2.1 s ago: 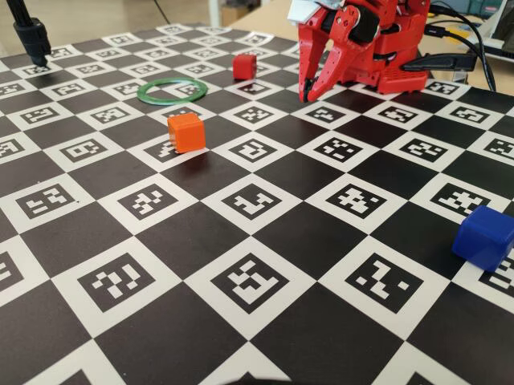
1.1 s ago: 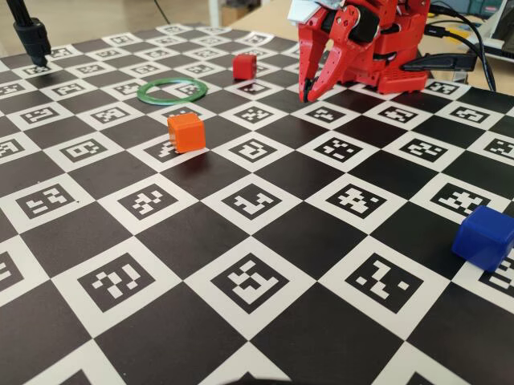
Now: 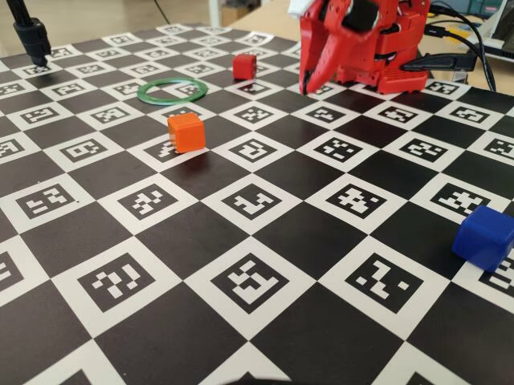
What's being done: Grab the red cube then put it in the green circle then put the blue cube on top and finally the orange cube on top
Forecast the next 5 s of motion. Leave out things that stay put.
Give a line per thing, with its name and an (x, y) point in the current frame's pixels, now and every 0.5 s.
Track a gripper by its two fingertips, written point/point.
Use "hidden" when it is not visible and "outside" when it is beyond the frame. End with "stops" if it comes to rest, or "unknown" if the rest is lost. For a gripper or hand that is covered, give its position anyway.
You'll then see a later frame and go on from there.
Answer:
red robot gripper: (309, 93)/(303, 95) (288, 2)/(284, 2) outside outside outside (208, 14)/(256, 11) (210, 35)/(255, 30) (212, 55)/(254, 48) (214, 72)/(253, 64) (218, 74)/(251, 64) (223, 77)/(251, 65)

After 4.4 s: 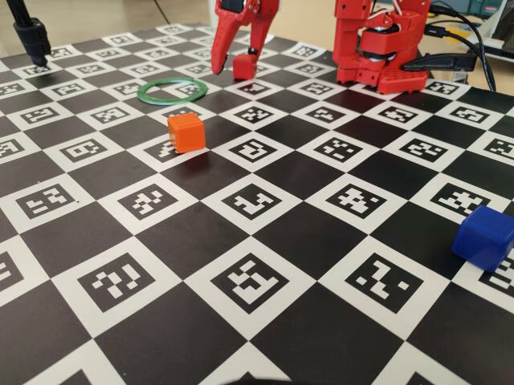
red cube: (244, 67) (244, 67) (244, 67) (244, 67) (244, 67) (246, 67) (249, 58) (235, 25) hidden hidden hidden
red robot gripper: (217, 74)/(251, 64) (222, 77)/(251, 65) (226, 78)/(250, 65) (231, 80)/(249, 66) (237, 82)/(248, 66) (242, 81)/(249, 68) (247, 72)/(251, 60) (231, 38)/(239, 28) outside outside outside

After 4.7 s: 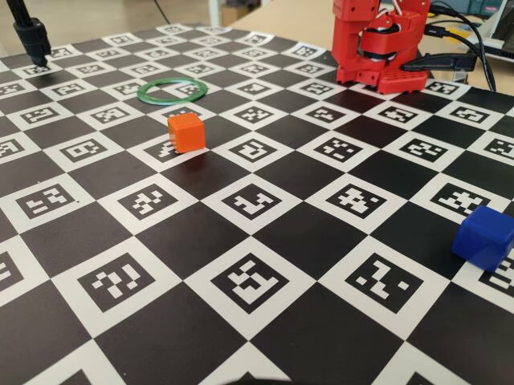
red cube: hidden hidden (173, 42) (174, 60) (171, 71) (171, 74) (172, 77) stops
red robot gripper: outside outside (157, 55)/(185, 50) (159, 75)/(186, 68) (157, 85)/(183, 78) (157, 88)/(183, 82) (158, 91)/(184, 84) (154, 93)/(184, 86) (137, 94)/(184, 86) (136, 93)/(185, 85) (142, 91)/(190, 80)

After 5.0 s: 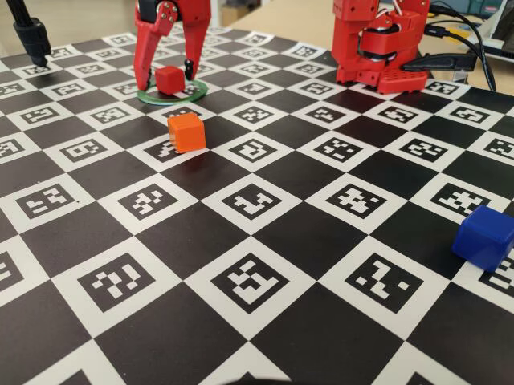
red robot gripper: (142, 91)/(190, 80) (149, 60)/(200, 50) (156, 29)/(211, 20) (209, 17)/(266, 13) (273, 9)/(332, 10) (381, 41)/(420, 37) (499, 84)/(512, 71) (492, 166)/(512, 136) (474, 232)/(508, 189) (465, 258)/(500, 211) (455, 276)/(493, 225)

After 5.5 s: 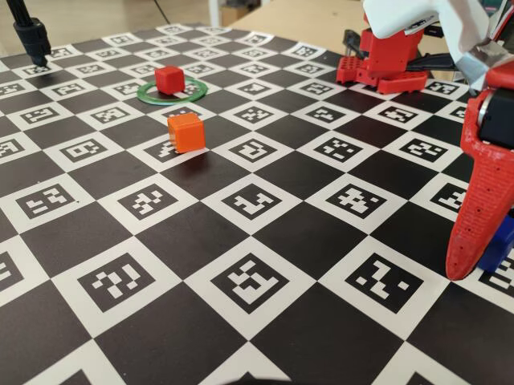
blue cube: (485, 238) (485, 238) (485, 238) (488, 236) (483, 233) (455, 124) hidden hidden hidden hidden hidden
red robot gripper: (455, 280)/(492, 227) (465, 286)/(490, 229) (466, 285)/(490, 229) (476, 268)/(492, 231) (471, 264)/(487, 228) (438, 155)/(469, 128) outside outside outside outside outside

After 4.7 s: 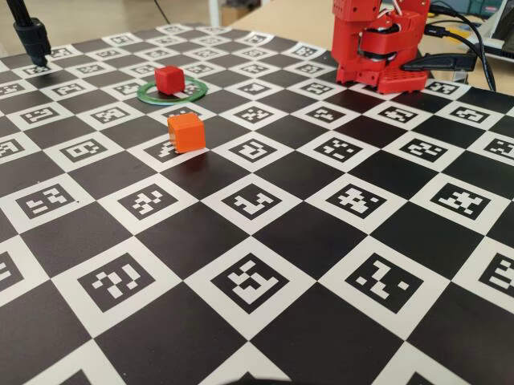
blue cube: hidden hidden (167, 7) (165, 25) (167, 38) (170, 42) (173, 40) (174, 38) (167, 37) (168, 43) (170, 48)
red robot gripper: outside outside (150, 20)/(180, 15) (149, 38)/(180, 33) (151, 52)/(181, 46) (154, 55)/(184, 50) (158, 54)/(187, 48) (158, 52)/(188, 47) (151, 51)/(181, 46) (152, 57)/(182, 51) (155, 61)/(184, 56)

